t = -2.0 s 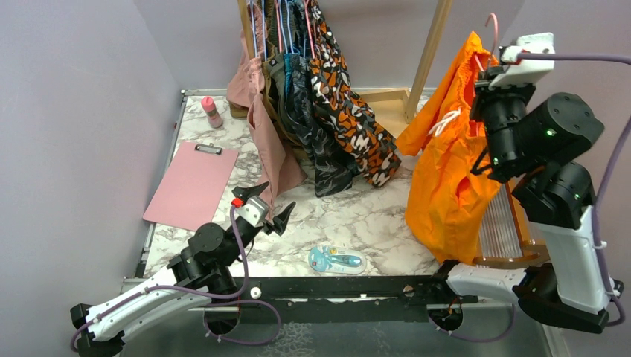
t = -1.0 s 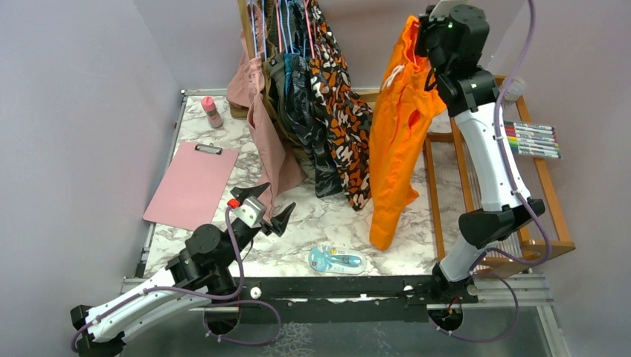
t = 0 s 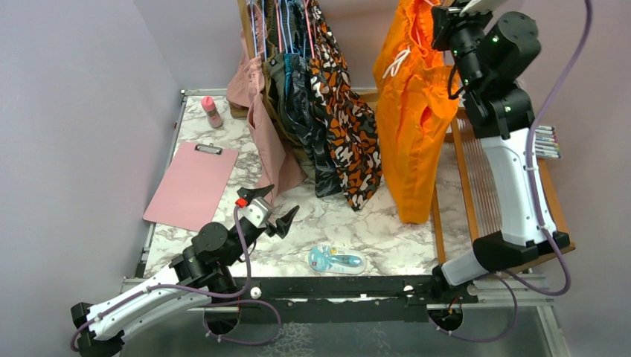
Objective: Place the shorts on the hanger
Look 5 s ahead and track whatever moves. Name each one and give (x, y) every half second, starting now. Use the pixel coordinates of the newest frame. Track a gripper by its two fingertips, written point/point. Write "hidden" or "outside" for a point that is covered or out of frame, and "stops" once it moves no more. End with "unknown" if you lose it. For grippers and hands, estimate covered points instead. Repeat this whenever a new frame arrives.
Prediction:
orange shorts: (414, 104) (402, 116) (399, 108) (397, 100) (394, 93) (391, 91) (388, 90) stops
pink hanger: (430, 14) (422, 25) (418, 17) (414, 9) (410, 3) (406, 2) (402, 2) (400, 2) stops
robot's right gripper: (436, 7)/(436, 7) (420, 22)/(420, 22) outside outside outside outside outside outside outside outside outside

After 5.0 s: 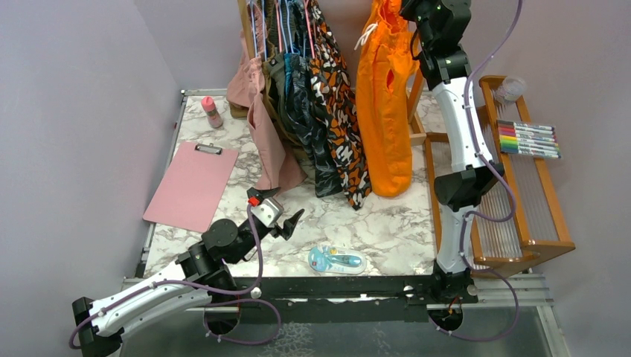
orange shorts: (385, 90) (385, 92) (388, 95) (395, 97) (395, 97) (394, 98) (390, 98) (394, 98) (397, 100) stops
pink hanger: (396, 2) (391, 2) (390, 4) (397, 7) (399, 8) (400, 9) (398, 9) (410, 9) (414, 10) stops
robot's right gripper: outside outside outside (406, 2)/(424, 5) (407, 21)/(427, 21) (403, 28)/(416, 27) (408, 28)/(409, 28) (420, 24)/(421, 24) (427, 24)/(428, 24) (423, 24)/(443, 25) (422, 18)/(442, 20)

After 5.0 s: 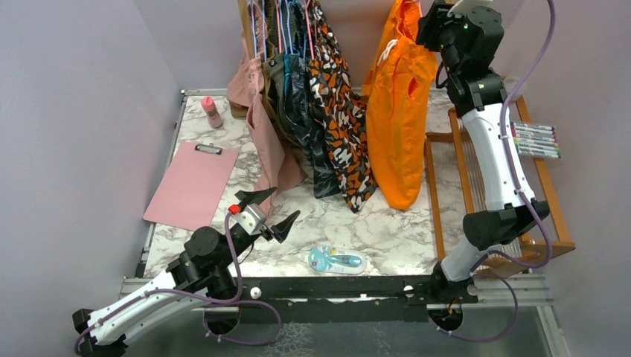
pink hanger: (417, 11) (417, 11) (418, 11) (422, 11) (429, 11) stops
robot's left gripper: (278, 188)/(300, 210) (279, 188)/(300, 210) (279, 188)/(300, 210) (279, 188)/(300, 210) (279, 188)/(300, 210) (279, 188)/(300, 210) (280, 189)/(301, 210) (282, 189)/(303, 210) (269, 186)/(293, 201) (263, 193)/(289, 202) (262, 192)/(287, 201)
robot's right gripper: (421, 20)/(440, 21) (421, 25)/(436, 26) (424, 30)/(434, 31) (427, 30)/(432, 31) (439, 30)/(440, 30) (435, 30)/(448, 33) (418, 28)/(435, 29) (331, 64)/(346, 58) (359, 100)/(378, 93) (391, 135)/(415, 134) (394, 160)/(416, 162)

